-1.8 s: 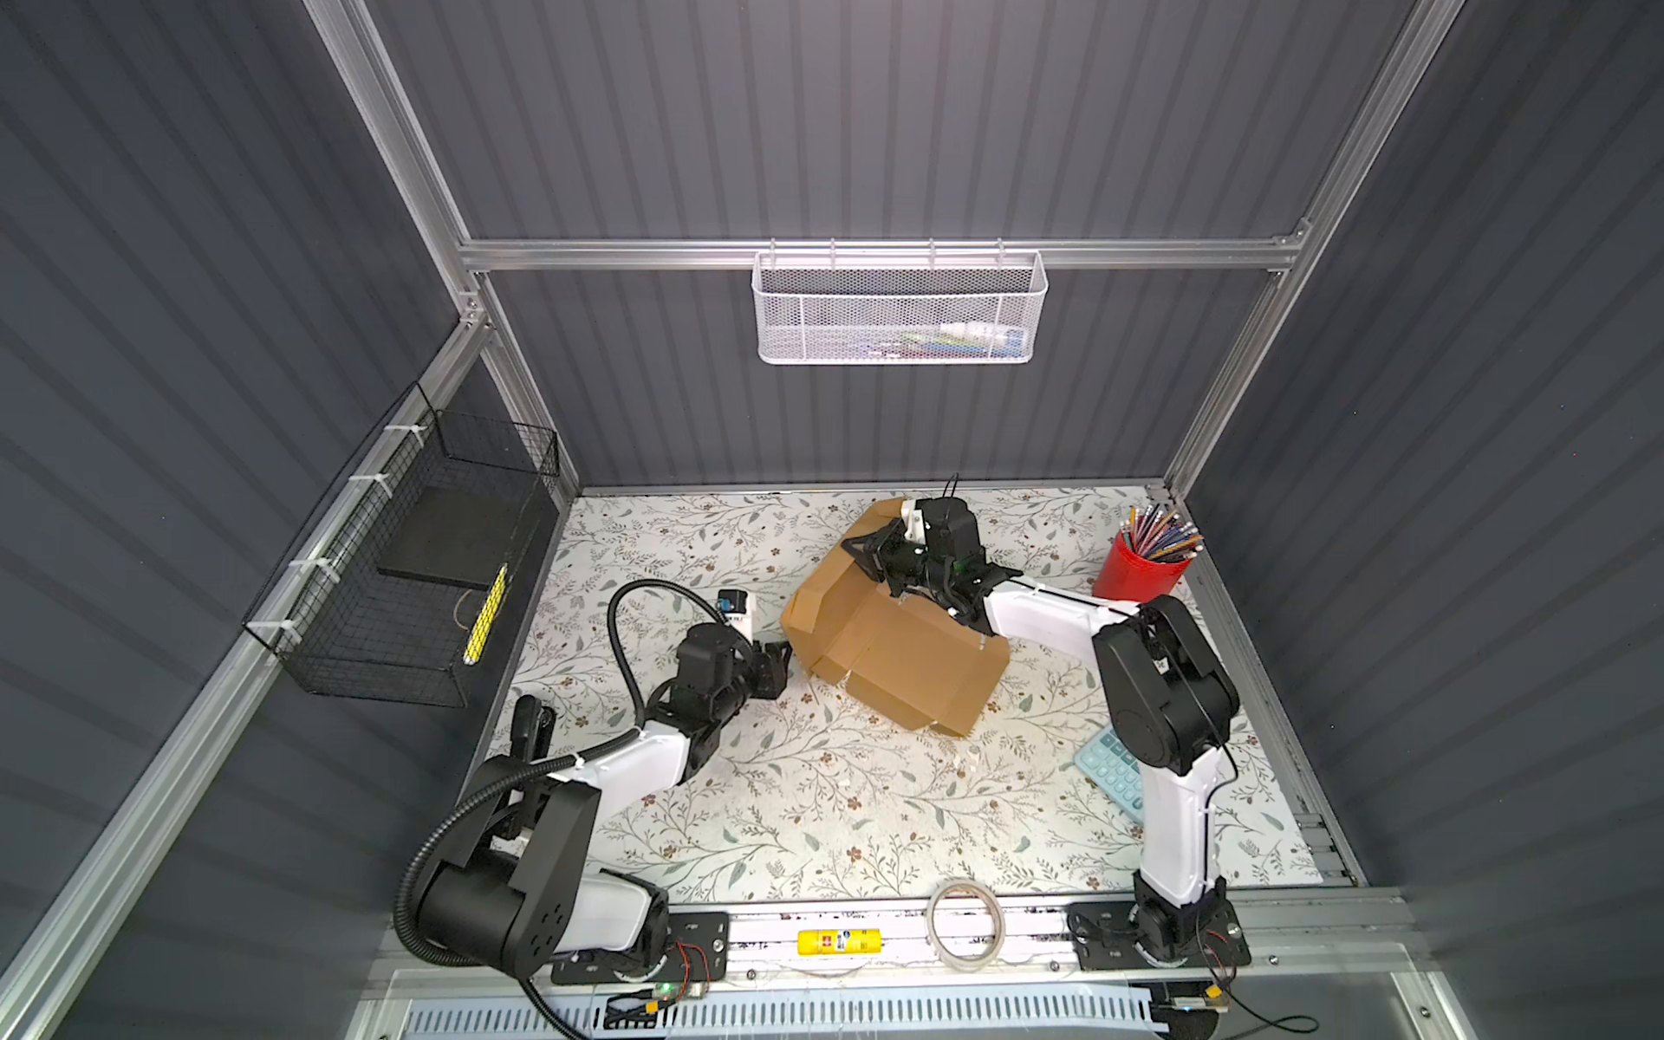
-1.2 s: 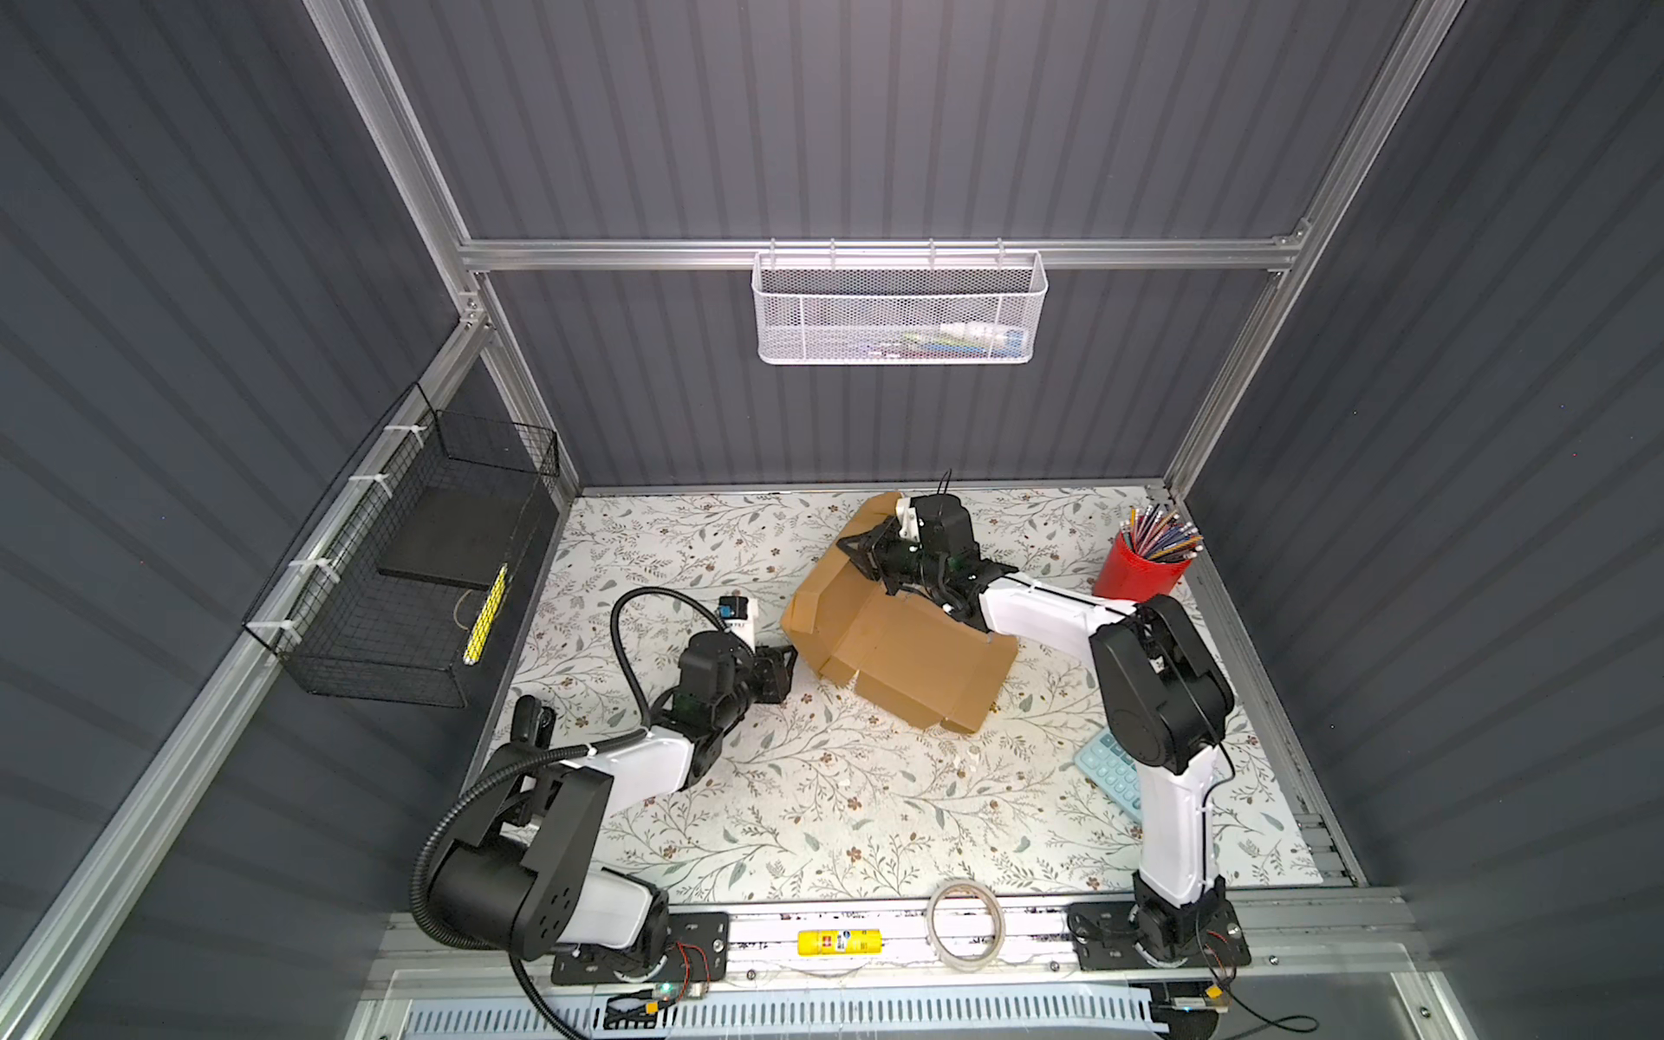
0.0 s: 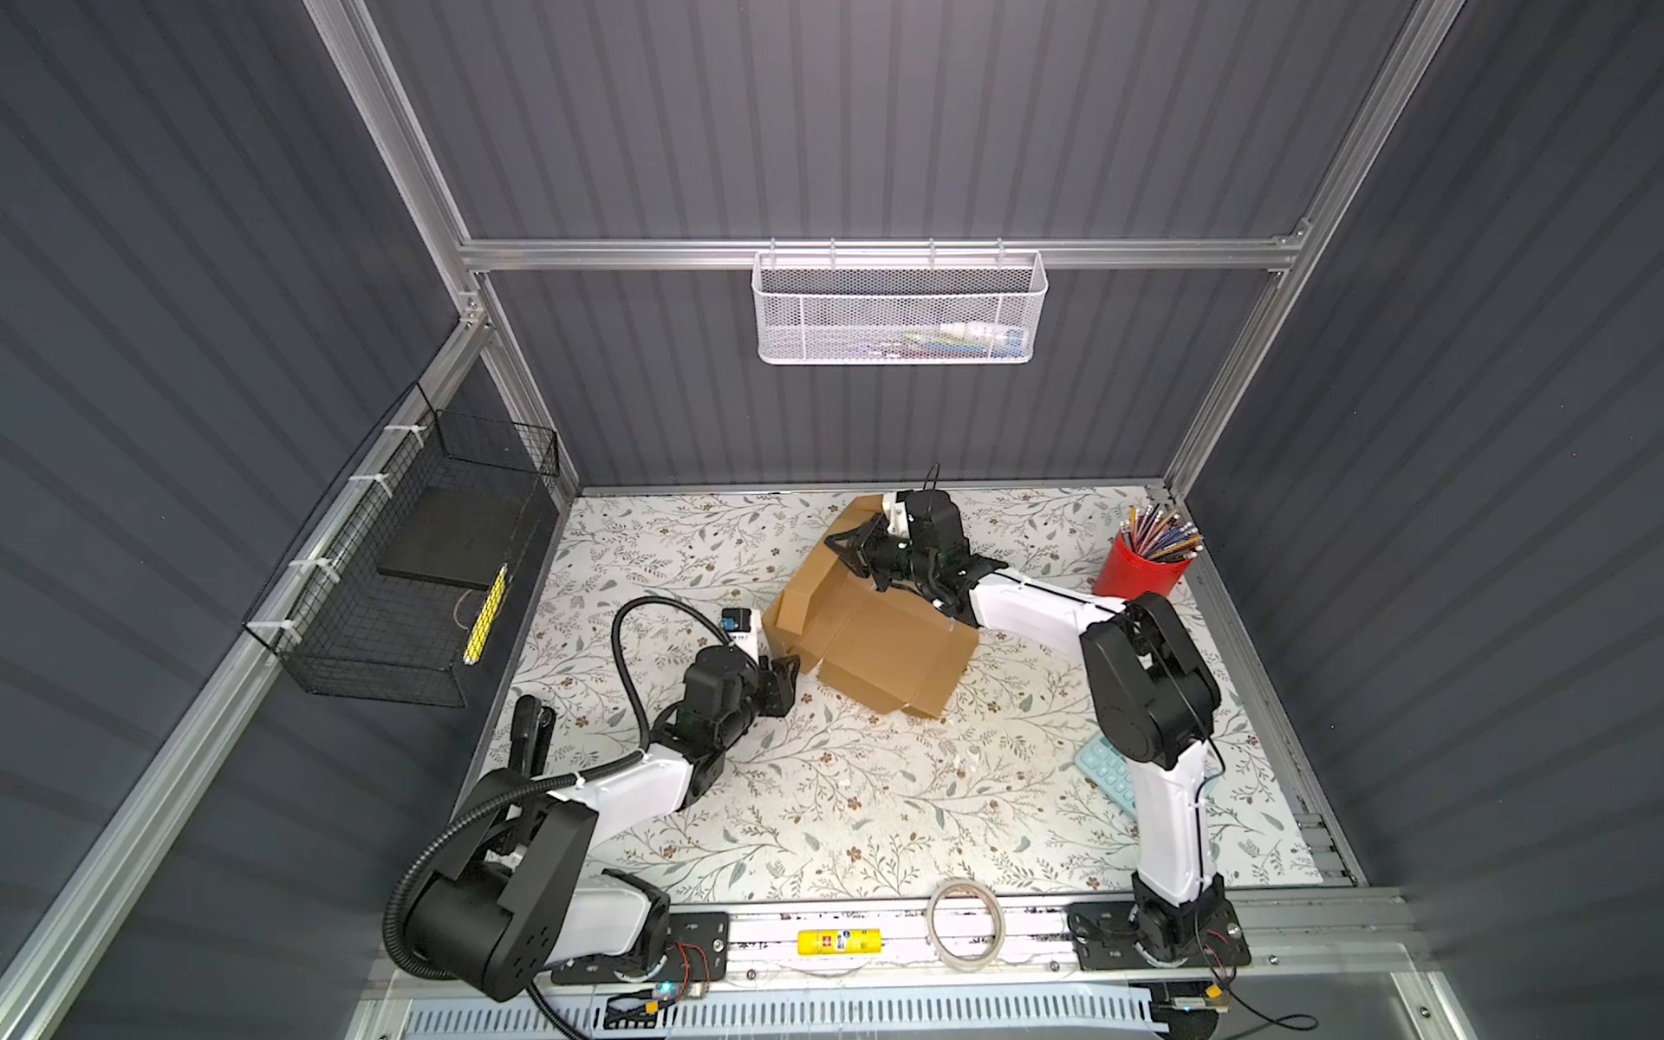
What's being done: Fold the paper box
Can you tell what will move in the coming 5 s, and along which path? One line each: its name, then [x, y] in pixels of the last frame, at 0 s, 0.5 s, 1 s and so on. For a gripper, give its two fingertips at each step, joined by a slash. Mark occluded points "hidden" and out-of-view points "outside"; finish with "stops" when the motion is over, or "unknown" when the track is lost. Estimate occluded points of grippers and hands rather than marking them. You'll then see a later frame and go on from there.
robot's left gripper: [767, 659]/[796, 659] [752, 651]/[786, 655] [732, 658]/[768, 662] [717, 660]/[757, 663] [753, 646]/[787, 652] [771, 638]/[802, 645] [784, 642]/[815, 648] [792, 630]/[818, 635] [803, 618]/[833, 626] stops

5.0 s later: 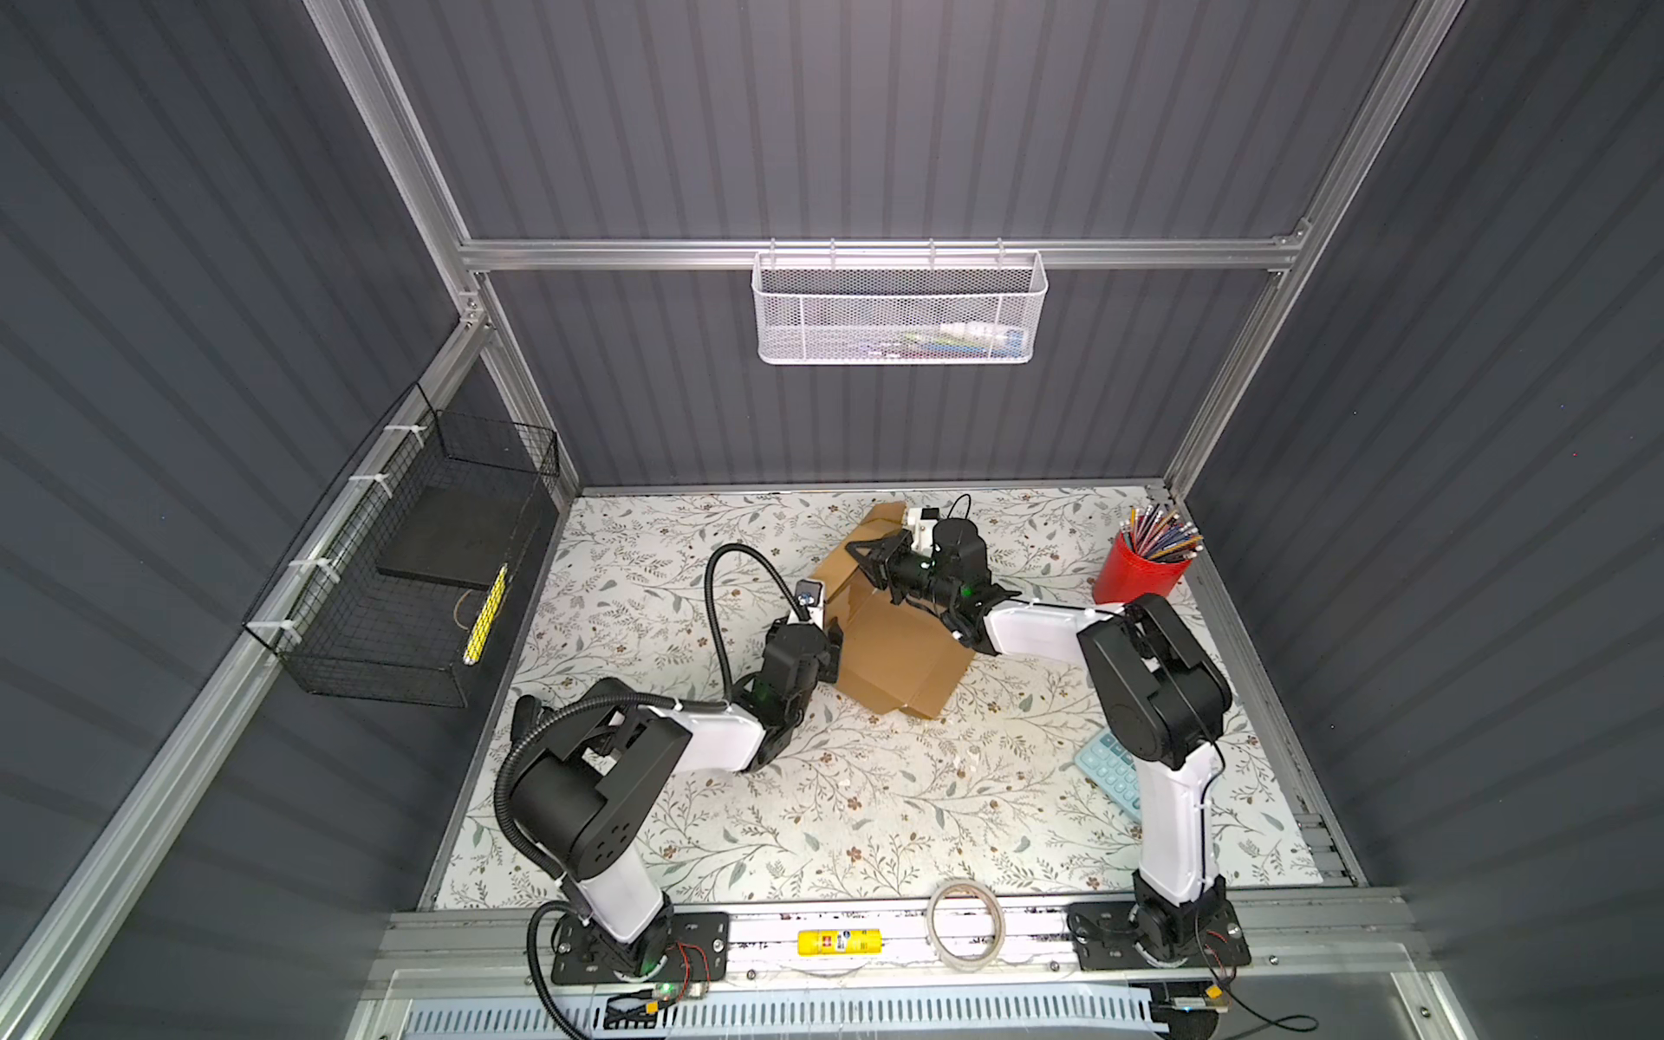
brown cardboard box: [892, 621] [894, 621] [894, 621] [897, 621] [897, 624] [891, 639] [888, 651] [882, 658] [874, 662] [868, 666] [862, 672]
robot's left gripper: [799, 613]/[832, 619] [794, 611]/[828, 616] [794, 612]/[829, 614] [800, 605]/[829, 605] [801, 601]/[820, 600] [799, 600]/[810, 599] stops
robot's right gripper: [849, 548]/[849, 549] [850, 551]/[850, 552] [850, 551]/[850, 552] [850, 551]/[850, 552] [852, 549]/[852, 550] [852, 549]/[852, 551] [854, 553]/[857, 561] [861, 561]/[866, 573] [876, 573]/[887, 591] [893, 583]/[910, 599] [908, 595]/[929, 606]

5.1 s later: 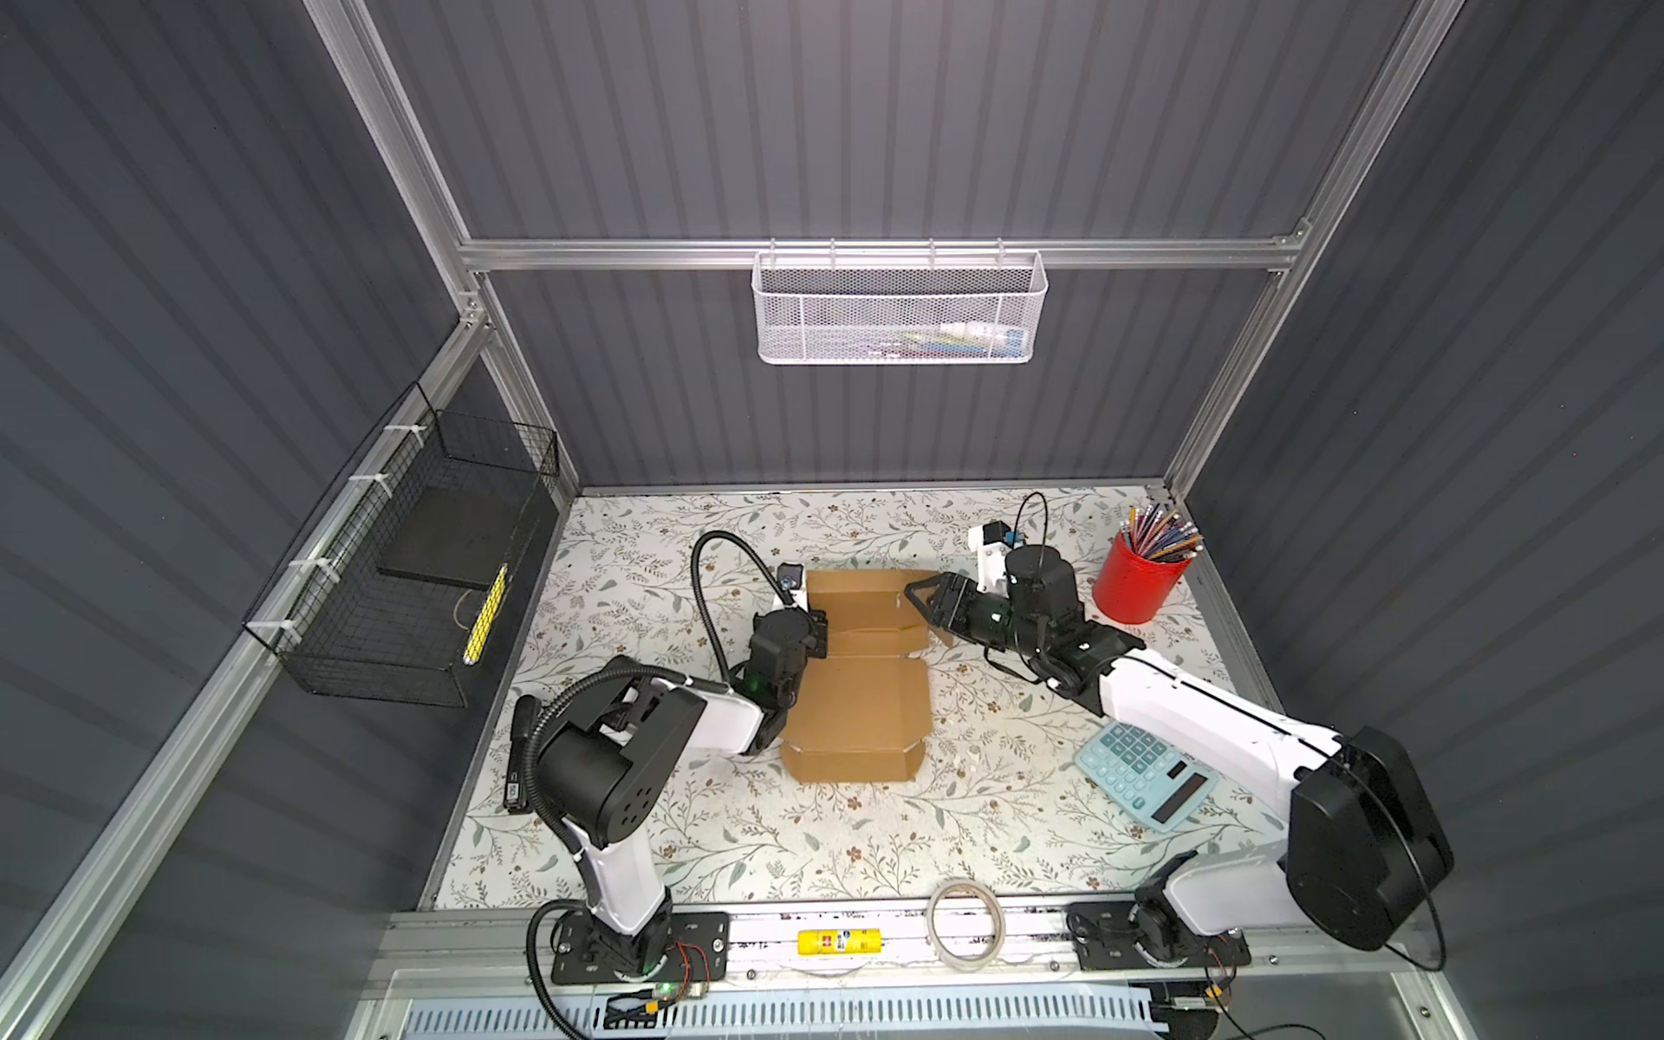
robot's left gripper: [803, 594]/[805, 594] [810, 595]/[812, 596] [811, 595]/[814, 595] [812, 594]/[814, 595] [811, 594]/[815, 594] [802, 599]/[818, 601] [799, 604]/[817, 608] [805, 604]/[810, 605] [798, 613]/[799, 613] [789, 631]/[790, 632] [774, 630]/[789, 630]
robot's right gripper: [907, 588]/[926, 597] [864, 544]/[870, 545] [851, 564]/[853, 565] [849, 571]/[850, 571] [850, 573]/[850, 573] [850, 572]/[850, 572] [850, 572]/[850, 572] [850, 572]/[850, 572] [844, 577]/[844, 577] [836, 588]/[836, 588] [833, 589]/[834, 589]

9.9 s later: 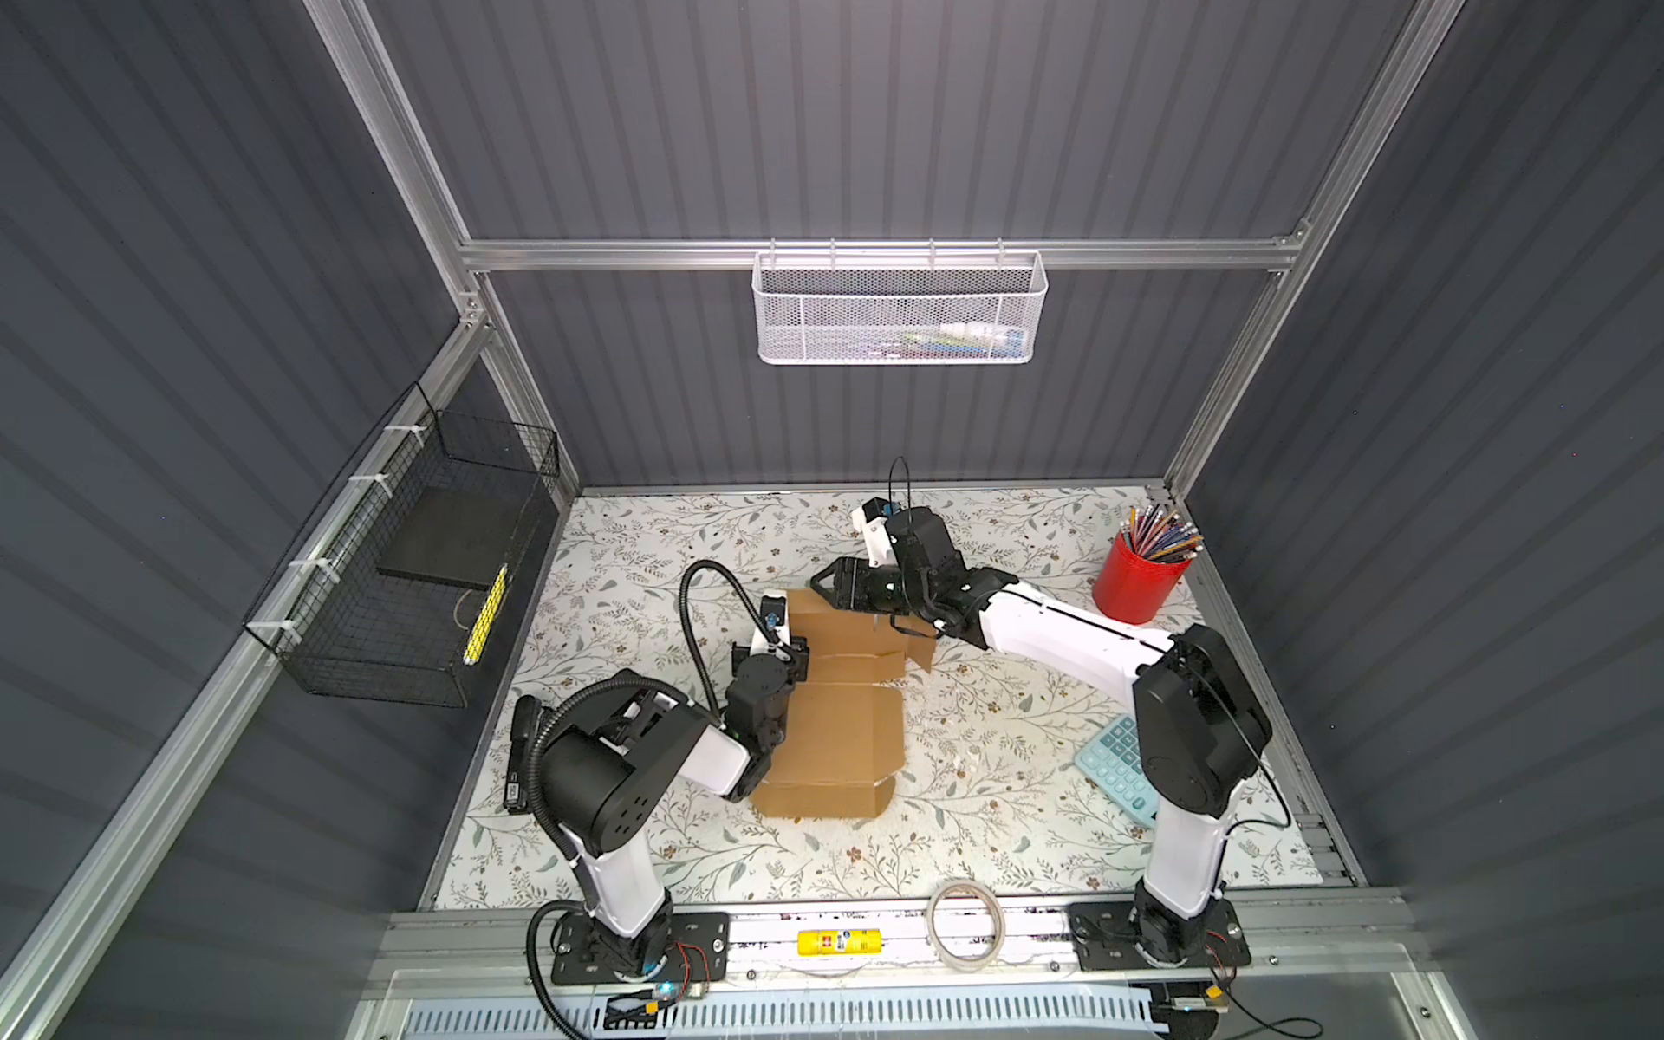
robot's right gripper: [814, 581]/[838, 583] [840, 579]/[878, 578] [873, 599]/[913, 598] [856, 604]/[889, 604] [838, 601]/[867, 603] [830, 600]/[860, 602] [845, 607]/[879, 609] [864, 636]/[900, 636] [866, 649]/[901, 647] stops

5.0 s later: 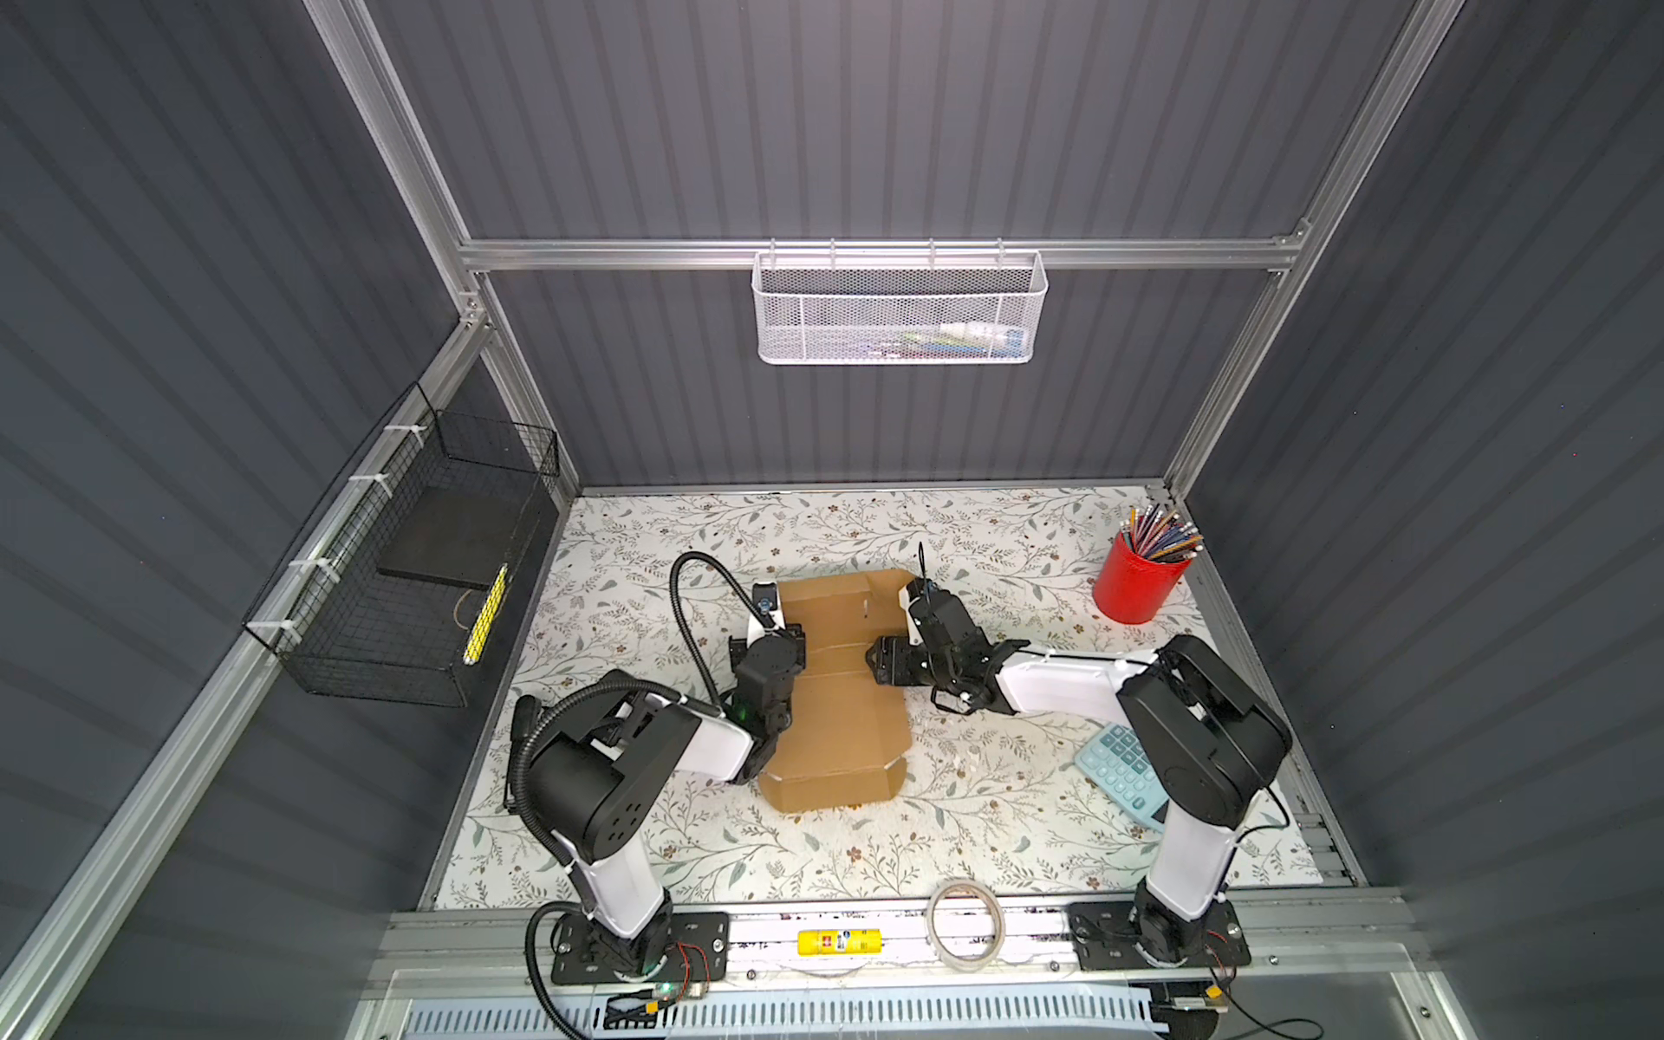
robot's right gripper: [866, 654]/[902, 653] [862, 653]/[897, 653] [848, 649]/[883, 645] [834, 640]/[870, 635] [834, 640]/[870, 635] [846, 637]/[883, 629] [942, 603]/[979, 603] [958, 597]/[993, 594] [928, 572]/[959, 561] [900, 598]/[930, 584] [889, 623]/[919, 605]

